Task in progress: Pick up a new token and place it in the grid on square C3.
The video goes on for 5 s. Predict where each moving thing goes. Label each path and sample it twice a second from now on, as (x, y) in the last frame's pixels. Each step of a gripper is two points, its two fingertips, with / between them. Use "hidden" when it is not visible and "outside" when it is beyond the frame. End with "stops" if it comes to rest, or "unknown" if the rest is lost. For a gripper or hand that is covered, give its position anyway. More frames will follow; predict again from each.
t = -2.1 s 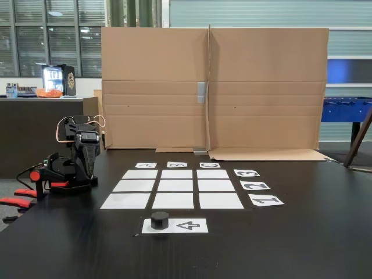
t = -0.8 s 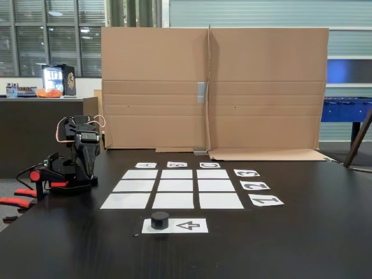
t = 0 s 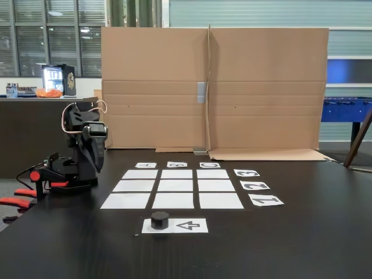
gripper: (100, 173)/(100, 173) (105, 157)/(113, 151) (109, 156)/(115, 149) (116, 174)/(123, 171) (128, 184)/(140, 184) (145, 192)/(161, 196) (157, 203)/(174, 210) (158, 205)/(175, 214) (149, 211)/(162, 225) (149, 215)/(163, 231) (151, 216)/(165, 232)

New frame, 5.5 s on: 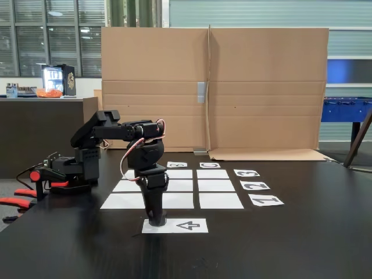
black cylindrical token: (158, 217) (158, 217) (176, 179) (186, 152) (187, 132) (191, 130) (201, 138) (213, 150) (217, 159) stops
gripper: (151, 221)/(155, 226) (151, 221)/(156, 226) (169, 186)/(176, 186) (184, 157)/(193, 156) (183, 135)/(192, 132) (189, 135)/(198, 131) (199, 142)/(207, 139) (212, 154)/(220, 150) (216, 165)/(224, 161) stops

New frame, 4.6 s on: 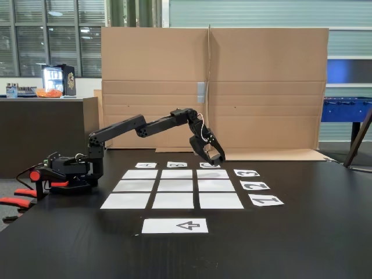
black cylindrical token: (217, 160) (217, 160) (229, 170) stops
gripper: (215, 165)/(223, 161) (215, 165)/(224, 160) (213, 162)/(238, 150) (214, 148)/(239, 133) (201, 138)/(226, 120) (177, 130)/(194, 108) (141, 136)/(147, 122) (100, 154)/(100, 154) (80, 176)/(80, 176) (78, 180)/(78, 180) (74, 181)/(74, 181)

